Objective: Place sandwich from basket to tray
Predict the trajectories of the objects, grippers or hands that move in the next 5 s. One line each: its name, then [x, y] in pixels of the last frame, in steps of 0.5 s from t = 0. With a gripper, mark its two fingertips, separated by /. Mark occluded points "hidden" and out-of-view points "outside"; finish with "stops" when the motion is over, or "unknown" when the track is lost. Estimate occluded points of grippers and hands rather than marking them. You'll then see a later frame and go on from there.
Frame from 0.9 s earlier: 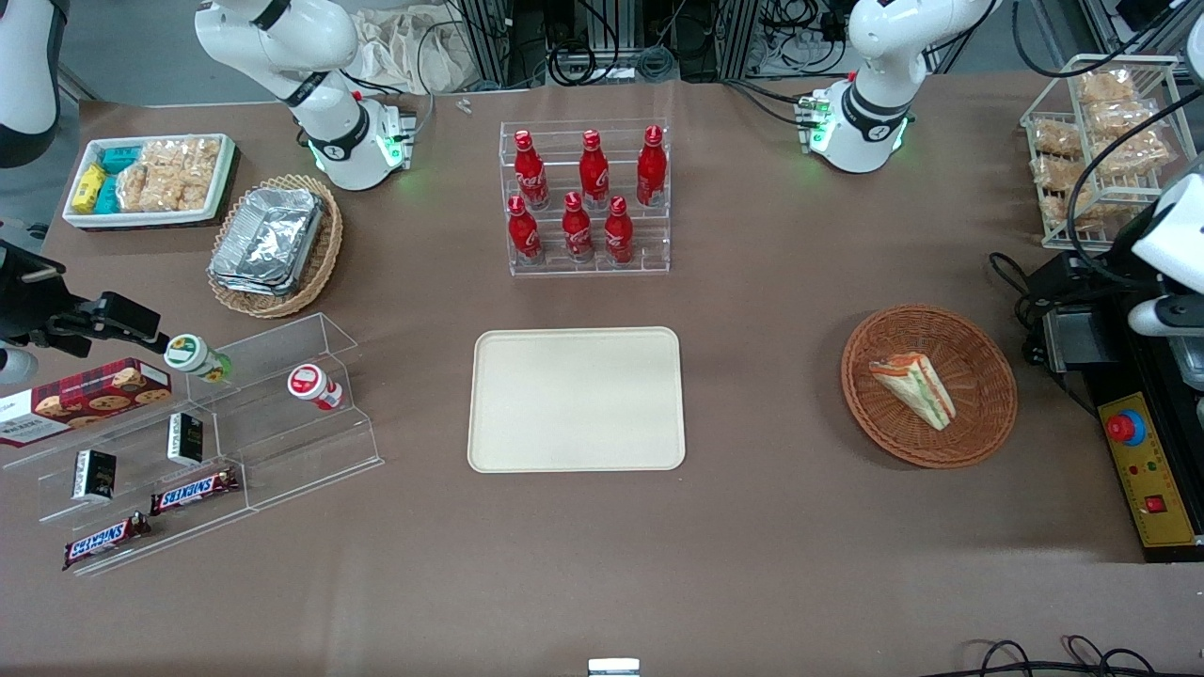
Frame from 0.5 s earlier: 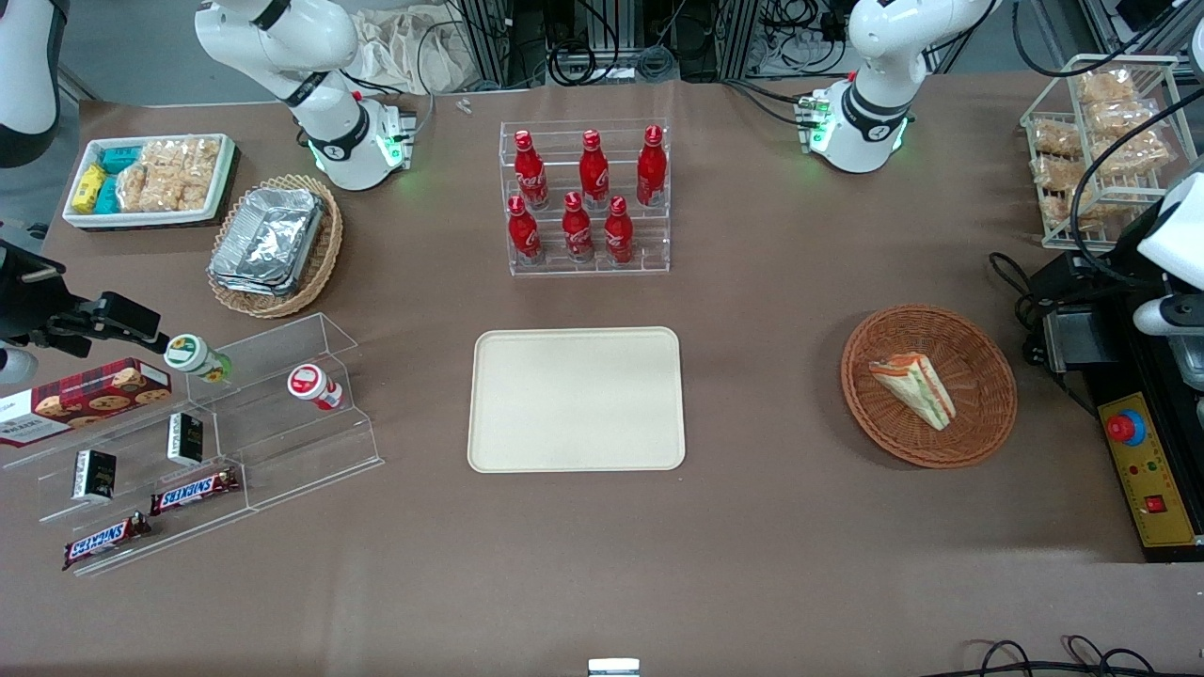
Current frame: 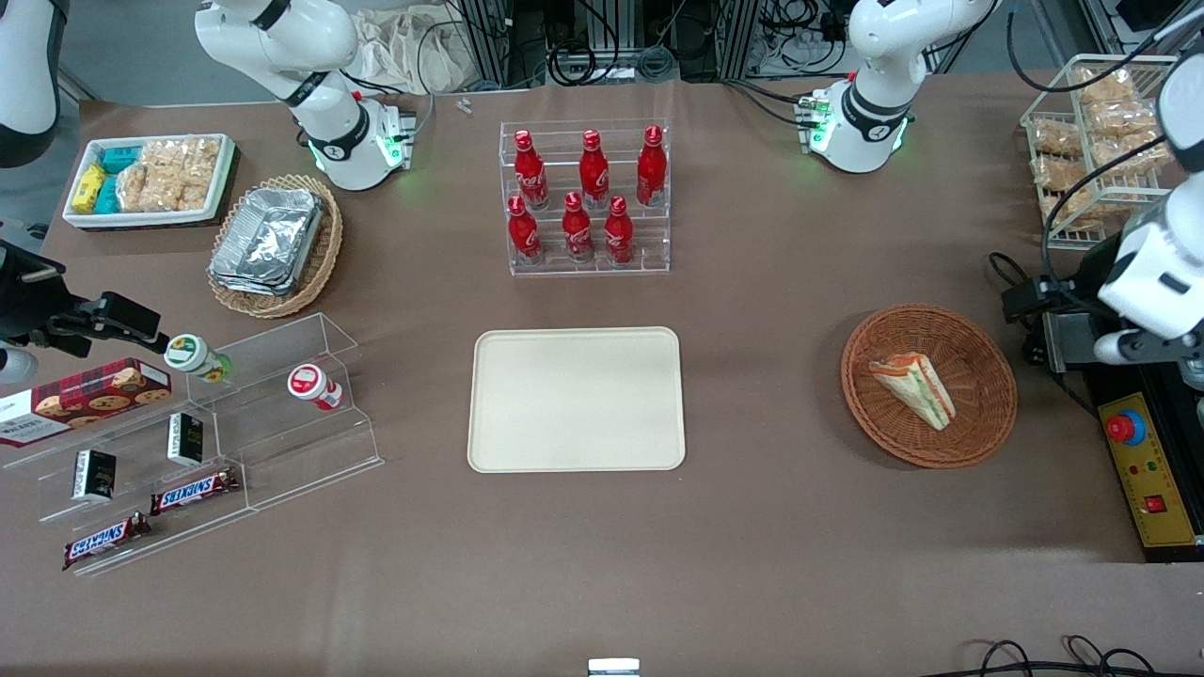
triangular sandwich: [914, 387] [914, 387] [914, 387] [914, 387] [917, 384] [933, 358] [949, 331] [849, 322] [732, 331] hidden hidden
gripper: [1006, 320]/[1079, 314] [942, 359]/[1001, 349] [909, 378]/[957, 361] [903, 396]/[946, 375] [911, 396]/[935, 382] [938, 367]/[952, 359] [967, 334]/[977, 331] [845, 319]/[855, 318] [726, 341]/[734, 342] [675, 359]/[683, 360] [663, 369]/[670, 370]

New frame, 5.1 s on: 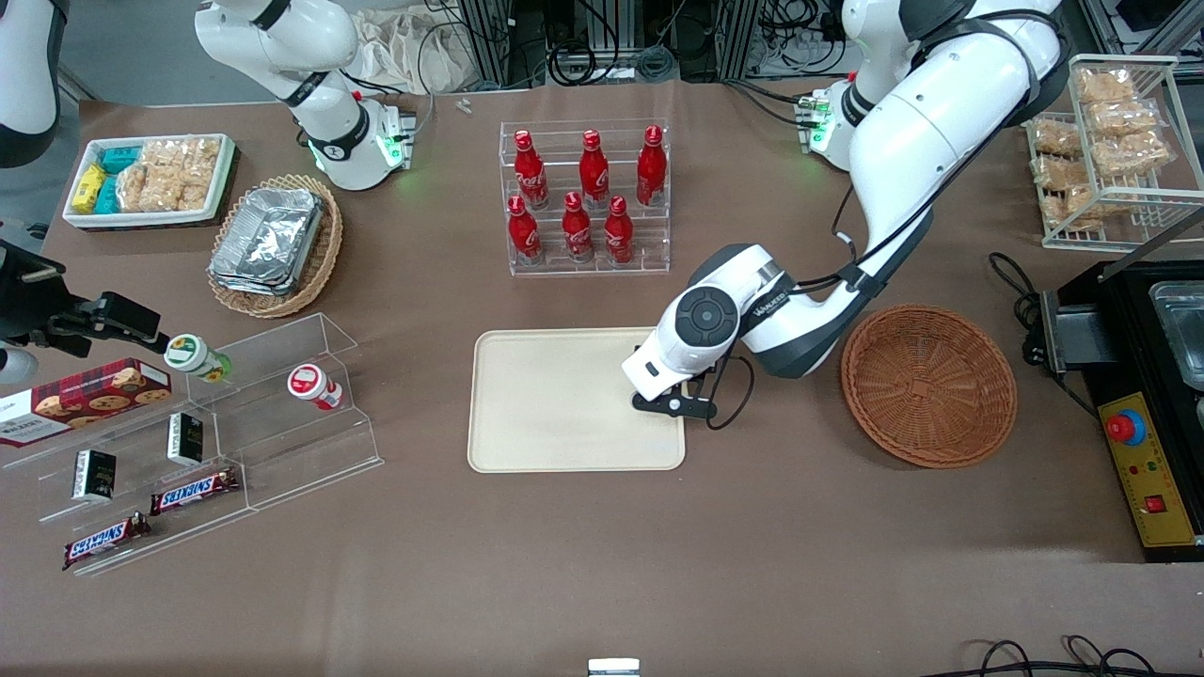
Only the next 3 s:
gripper: [663, 370]/[670, 371] [650, 369]/[671, 371] [664, 368]/[717, 372] [762, 348]/[823, 353] [905, 317]/[977, 324] [952, 313]/[1029, 311] [975, 318]/[1052, 311]

